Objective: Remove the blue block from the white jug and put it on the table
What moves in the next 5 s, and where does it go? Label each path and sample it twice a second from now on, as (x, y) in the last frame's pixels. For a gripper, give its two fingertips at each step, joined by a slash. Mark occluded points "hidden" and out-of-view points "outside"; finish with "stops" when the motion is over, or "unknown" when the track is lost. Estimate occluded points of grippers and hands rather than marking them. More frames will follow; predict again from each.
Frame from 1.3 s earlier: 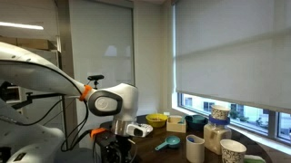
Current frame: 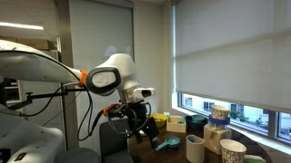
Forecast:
gripper: (155, 148)/(141, 144) (162, 135)/(148, 132) (179, 132)/(165, 129) (202, 132)/(187, 123) (204, 131)/(189, 122) (212, 134)/(196, 125) (209, 138)/(194, 129) (205, 135)/(198, 130) (196, 137)/(190, 131) (196, 143)/(191, 136) (198, 143)/(194, 137)

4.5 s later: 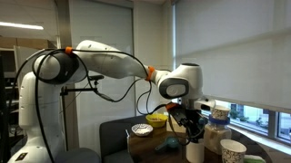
blue block: hidden hidden hidden hidden hidden (195, 117) (178, 114) (170, 116) (170, 124) (171, 124) (173, 128)
gripper: (196, 143)/(191, 137) (198, 143)/(194, 137) (198, 143)/(194, 137) (193, 144)/(190, 140) (201, 139)/(197, 134) (199, 113)/(194, 109) (178, 114)/(175, 111) (175, 115)/(171, 112) (173, 125)/(169, 122) (174, 122)/(170, 120) (177, 129)/(174, 126)

